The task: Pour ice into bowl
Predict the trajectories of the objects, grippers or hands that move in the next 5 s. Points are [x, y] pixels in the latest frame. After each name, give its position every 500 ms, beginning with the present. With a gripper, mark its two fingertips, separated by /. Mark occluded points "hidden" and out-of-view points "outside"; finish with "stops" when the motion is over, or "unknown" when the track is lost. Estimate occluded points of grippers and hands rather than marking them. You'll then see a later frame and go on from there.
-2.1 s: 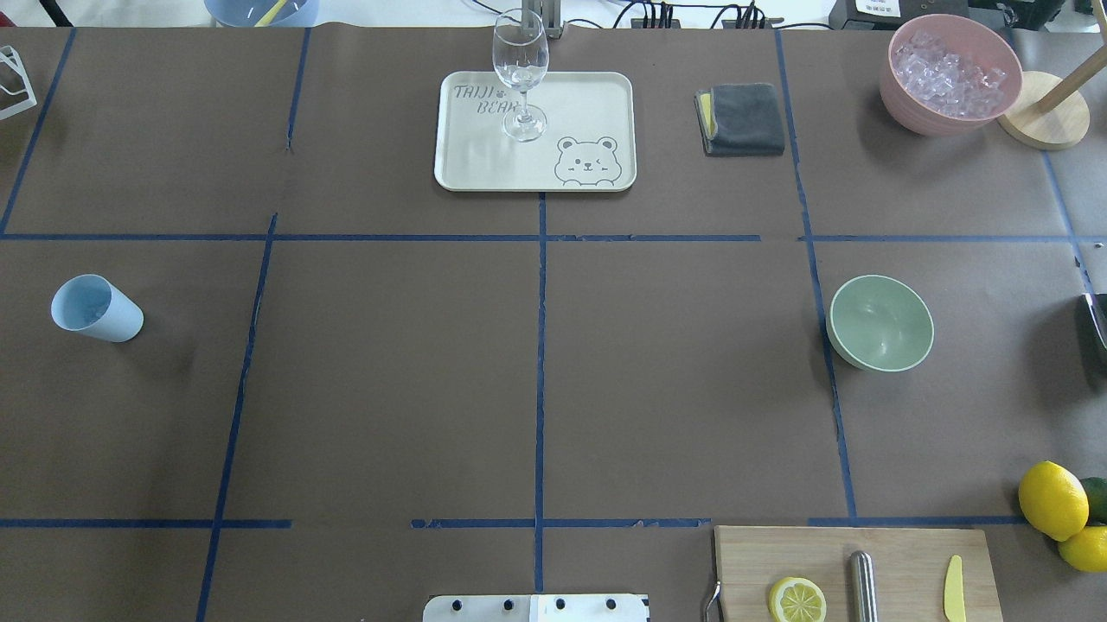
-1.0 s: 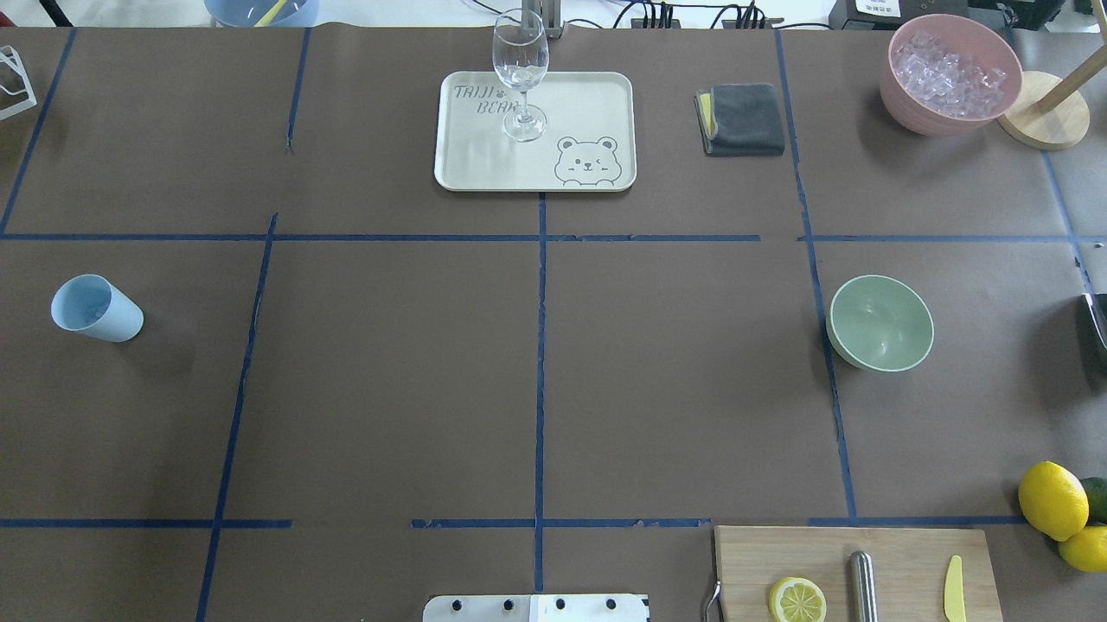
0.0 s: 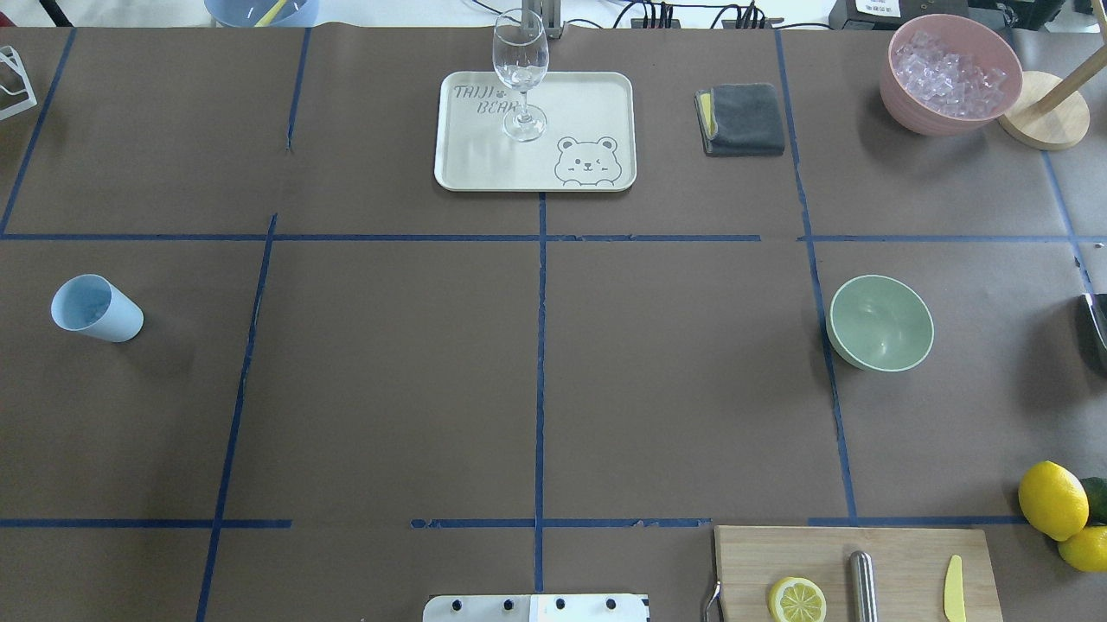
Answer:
green bowl: [880, 323] [880, 323] [880, 323] [880, 323] [862, 317] [826, 301] [702, 290] [497, 299] [443, 313] [405, 323] [406, 323]
robot's right gripper: outside [1087, 249]/outside [931, 295]/[985, 274] [880, 307]/[923, 289] [887, 303]/[896, 299] [839, 276]/[841, 275] [666, 266]/[669, 265] [524, 299]/[526, 299] [461, 320]/[464, 320] [433, 302]/[479, 302] [528, 213]/[598, 210]

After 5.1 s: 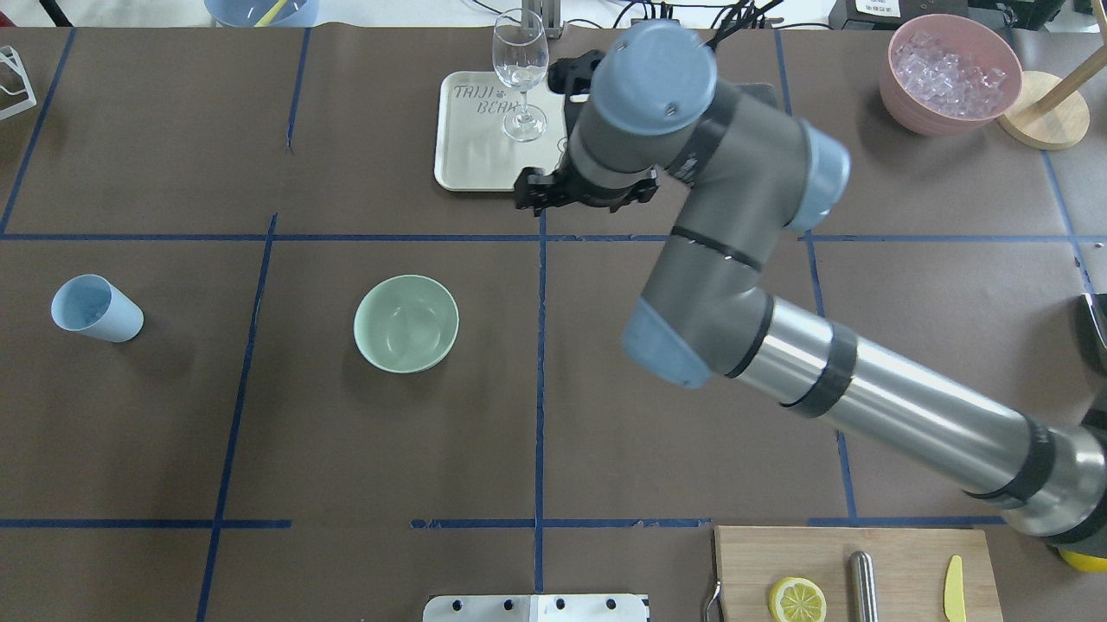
robot's left gripper: outside outside outside outside outside/[36, 242] [16, 296]/[85, 302] [18, 329]/[88, 331] [44, 333]/[113, 335] [78, 334]/[143, 336] [60, 316]/[125, 316] [50, 309]/[117, 307]
robot's right gripper: [556, 204]/[625, 199] [804, 149]/[862, 125] [1039, 179]/[1087, 148] outside outside outside outside stops

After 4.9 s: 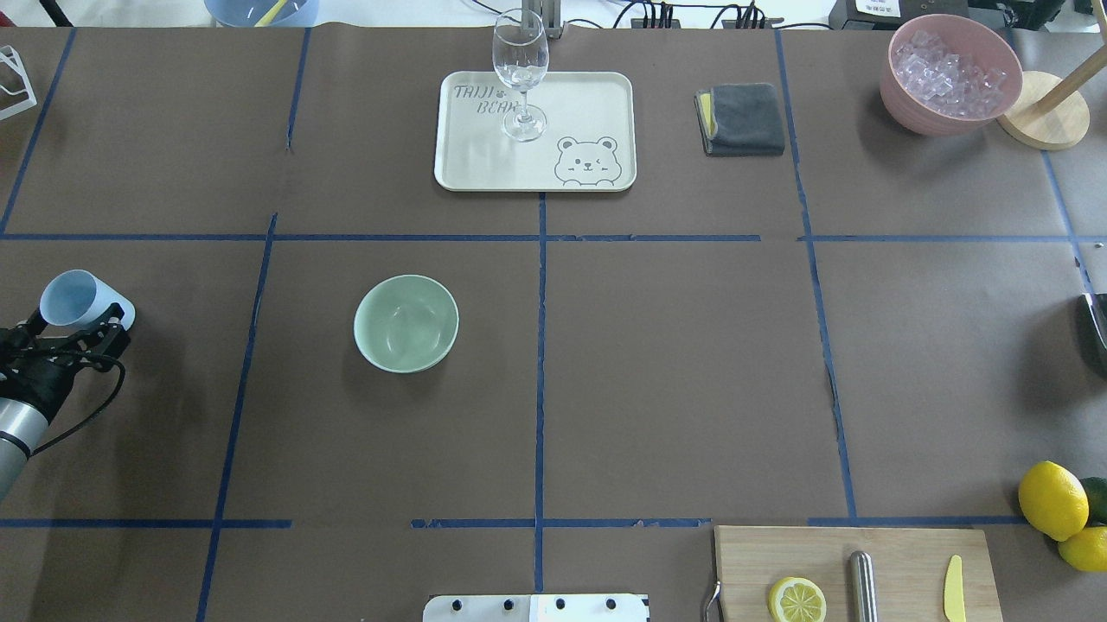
light blue cup: [86, 302] [90, 301] [90, 301] [90, 294] [97, 285] [134, 258] [200, 236] [252, 235] [286, 245] [314, 260] [342, 275]
small portion of ice cubes: hidden hidden hidden hidden hidden [152, 256] [198, 244] [249, 243] hidden hidden hidden
robot's left gripper: [49, 309]/[117, 307] [57, 307]/[124, 305] [63, 295]/[129, 291] [74, 293]/[139, 289] [89, 284]/[136, 281] [120, 253]/[172, 260] [189, 216]/[244, 236] [227, 210]/[275, 240] [261, 201]/[289, 239] [313, 218]/[335, 255] [337, 239]/[351, 275]

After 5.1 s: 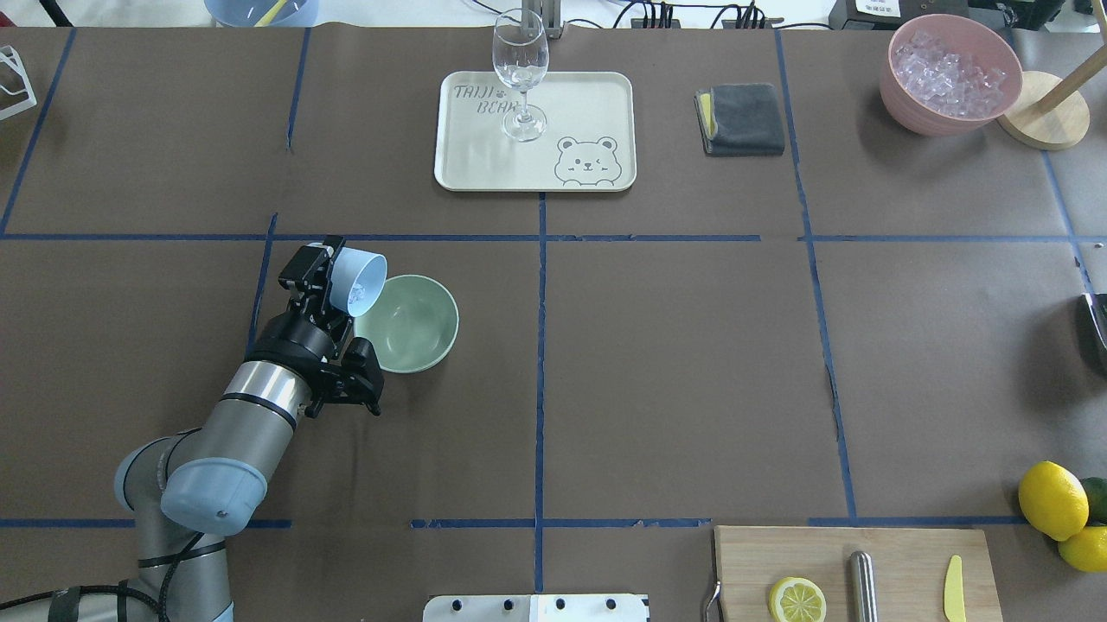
light blue cup: [346, 276] [343, 278] [343, 278] [345, 276] [348, 274] [354, 279] [362, 289] [350, 280] [254, 280] [166, 282] [107, 288]
robot's left gripper: [338, 239]/[350, 275] [345, 240]/[346, 274] [349, 242]/[342, 273] [350, 243]/[341, 273] [350, 237]/[344, 268] [352, 243]/[368, 282] [351, 252]/[384, 294] [323, 251]/[369, 283] [254, 269]/[300, 283] [132, 272]/[180, 274] [90, 281]/[136, 278]

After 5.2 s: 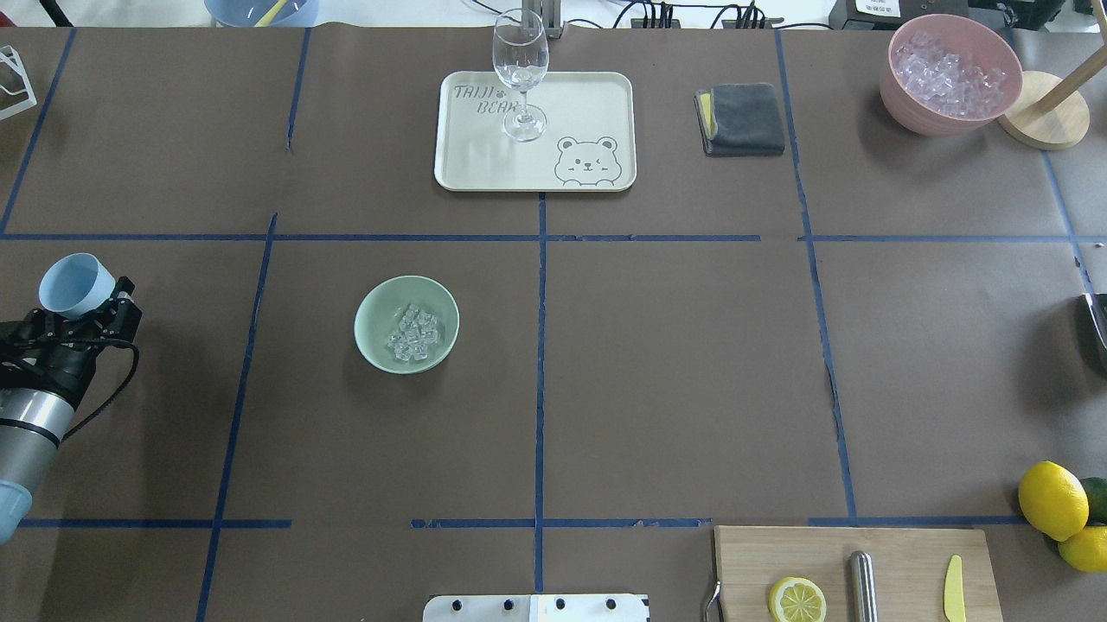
light blue cup: [83, 290] [80, 295] [85, 300] [90, 307] stops
robot's left gripper: [80, 285]/[127, 281] [75, 291]/[121, 287] [71, 295]/[126, 290] [59, 295]/[123, 289] [40, 284]/[107, 280] [11, 252]/[84, 261] outside outside outside outside outside
robot's right gripper: outside outside outside outside outside outside outside [1092, 183]/outside [949, 193]/[1001, 166] [741, 233]/[796, 212] [539, 278]/[609, 262]

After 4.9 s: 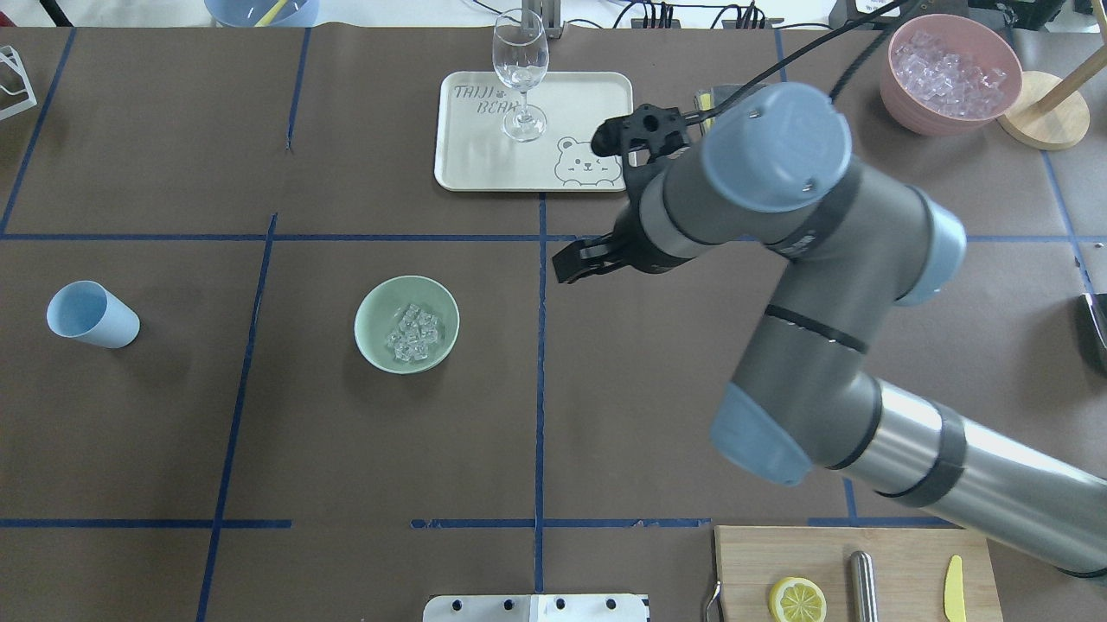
green bowl: [406, 323] [406, 323] [406, 323] [398, 325] [416, 305] [511, 267] [673, 266] [825, 310] [917, 342] stops
small portion of ice cubes: [413, 333] [413, 333] [413, 333] [405, 336] [421, 318] [506, 284] [660, 283] [810, 324] [900, 354] stops
robot's right gripper: [569, 274]/[637, 256] [428, 286]/[496, 278] [429, 310]/[480, 307] [437, 333]/[453, 333] [439, 322]/[442, 322] [555, 272]/[558, 272] [750, 264]/[752, 264] [910, 314]/[913, 313] [949, 331]/[953, 329] [967, 304]/[1005, 291] outside

